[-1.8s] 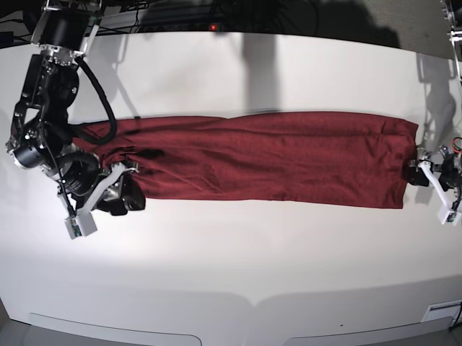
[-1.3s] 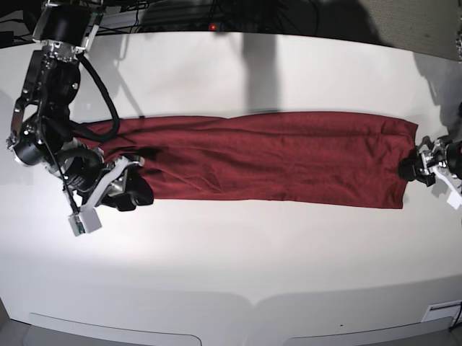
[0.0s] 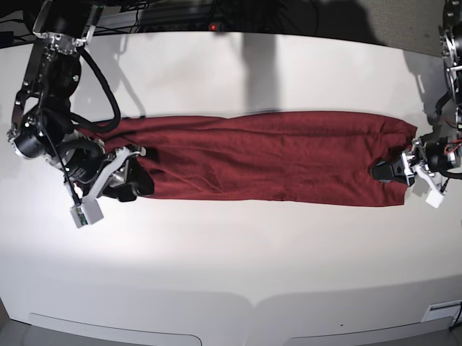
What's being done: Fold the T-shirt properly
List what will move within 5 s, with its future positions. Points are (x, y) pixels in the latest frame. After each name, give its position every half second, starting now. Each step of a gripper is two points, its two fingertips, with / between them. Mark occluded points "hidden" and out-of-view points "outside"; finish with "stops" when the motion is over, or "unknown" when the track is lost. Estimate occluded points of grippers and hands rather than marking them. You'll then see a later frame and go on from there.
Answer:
dark red T-shirt: (249, 159) (248, 158) (229, 159) (211, 161) (201, 159) (192, 157) (185, 156) (181, 156) stops
robot's left gripper: (387, 160)/(373, 166) (390, 159)/(387, 161) (382, 189)/(382, 190) (315, 201)/(315, 202) (264, 195)/(264, 196) (229, 166)/(224, 171) (214, 221)/(208, 225) (337, 232)/(324, 233) (347, 175)/(335, 178) (345, 175)/(335, 179) (294, 178)/(288, 183)
robot's right gripper: (151, 198)/(136, 205) (151, 194)/(137, 202) (152, 191)/(137, 198) (152, 194)/(137, 201) (152, 194)/(137, 201) (152, 194)/(137, 201) (165, 202)/(149, 208) (266, 185)/(253, 201) (268, 164)/(262, 172) (262, 186)/(260, 187) (239, 176)/(237, 177)

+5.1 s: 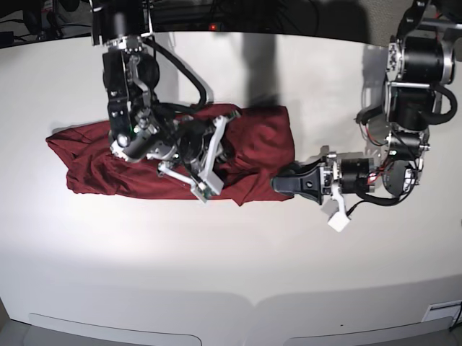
dark red T-shirt: (180, 156) (175, 153) (175, 153) (175, 153) (174, 153) (171, 153) (166, 155) (165, 155) (165, 155) (167, 154) (214, 162)
robot's left gripper: (284, 179)/(278, 184) (291, 154)/(281, 157) (293, 197)/(280, 190) (265, 174)/(250, 161) (254, 169)/(239, 155) (253, 155)/(238, 141) (252, 153)/(237, 139) (253, 156)/(238, 141) (228, 180)/(212, 166) (253, 169)/(237, 152) (332, 171)/(316, 156)
robot's right gripper: (238, 162)/(236, 163) (213, 140)/(204, 149) (241, 190)/(226, 206) (218, 179)/(204, 193) (227, 171)/(222, 176) (196, 201)/(194, 202) (149, 217)/(141, 220) (84, 217)/(76, 216) (37, 199)/(30, 199) (41, 204)/(34, 204) (78, 195)/(63, 195)

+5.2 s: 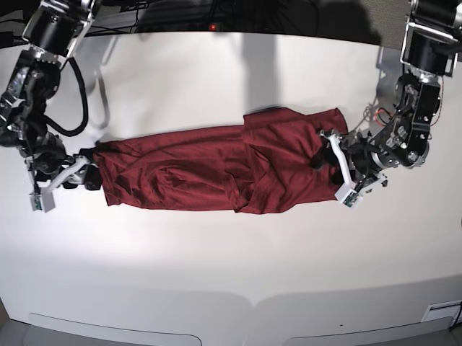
dark red T-shirt: (232, 165) (227, 167) (227, 167) (227, 167) (231, 167) (243, 167) (258, 167) (281, 163) (295, 166) (299, 168) (301, 166)
robot's left gripper: (328, 169)/(311, 155) (319, 169)/(301, 155) (319, 168)/(301, 154) (318, 168)/(301, 154) (319, 168)/(301, 154) (319, 167)/(301, 153) (318, 167)/(301, 153) (318, 167)/(301, 153) (332, 190)/(316, 175) (373, 222)/(356, 207) (375, 206)/(358, 191)
robot's right gripper: (99, 194)/(79, 195) (114, 188)/(96, 186) (91, 201)/(73, 200) (100, 190)/(85, 186) (124, 190)/(111, 185) (132, 197)/(131, 197) (238, 231)/(238, 230) (322, 205)/(321, 205) (339, 203)/(338, 203) (343, 215)/(341, 215) (395, 189)/(379, 201)

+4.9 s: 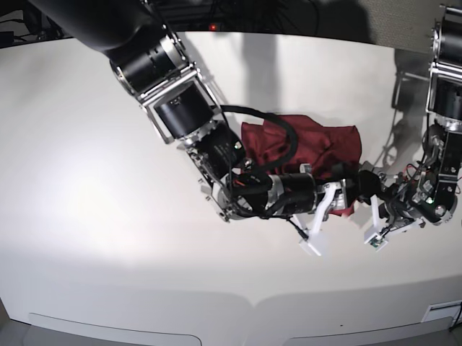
dark red T-shirt: (301, 166) (300, 165) (299, 164) (298, 164) (298, 163) (300, 162) (301, 160) (303, 138) (303, 131) (309, 153) (307, 150)
robot's left gripper: (373, 208)/(356, 193) (376, 218)/(359, 202) (397, 265)/(377, 259) (315, 241)/(295, 225) (329, 186)/(308, 170) (361, 175)/(341, 163) (363, 203)/(342, 191) (360, 206)/(339, 193) (343, 205)/(322, 193) (356, 244)/(334, 230) (330, 220)/(310, 206)
robot's right gripper: (390, 194)/(374, 204) (402, 207)/(386, 224) (337, 244)/(316, 262) (302, 189)/(285, 208) (311, 193)/(293, 211) (309, 191)/(291, 209) (293, 164)/(276, 181) (279, 121)/(264, 139) (286, 104)/(272, 127) (311, 163)/(293, 188) (331, 191)/(313, 217)

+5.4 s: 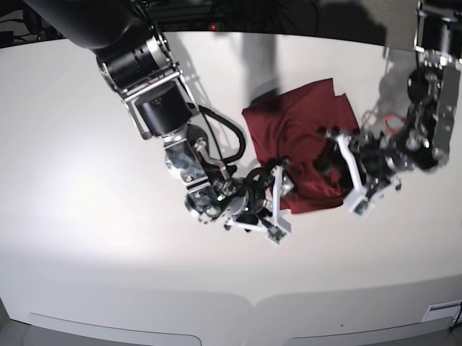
robot's left gripper: (339, 186)/(319, 172) (340, 161)/(321, 146) (340, 173)/(321, 158) (349, 211)/(330, 195) (297, 220)/(275, 206) (301, 197)/(280, 187) (304, 240)/(282, 227) (343, 223)/(322, 202) (415, 153)/(391, 137) (433, 33)/(410, 22) outside
robot's right gripper: (314, 192)/(297, 213) (302, 165)/(285, 185) (274, 171)/(258, 191) (293, 225)/(276, 247) (215, 246)/(194, 264) (152, 187)/(134, 202) (157, 189)/(138, 204) (162, 185)/(142, 203) (109, 115)/(84, 133) (136, 1)/(110, 17) outside

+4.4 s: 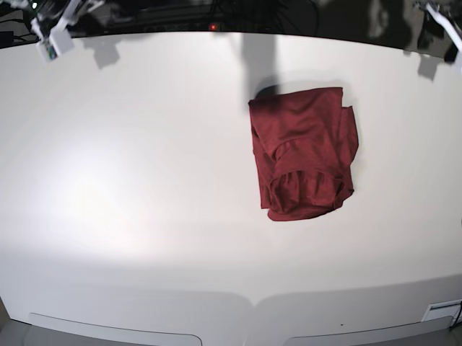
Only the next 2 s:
robot's left gripper: (441, 60)/(418, 48) outside outside outside outside
robot's right gripper: (126, 23)/(99, 41) outside outside outside outside

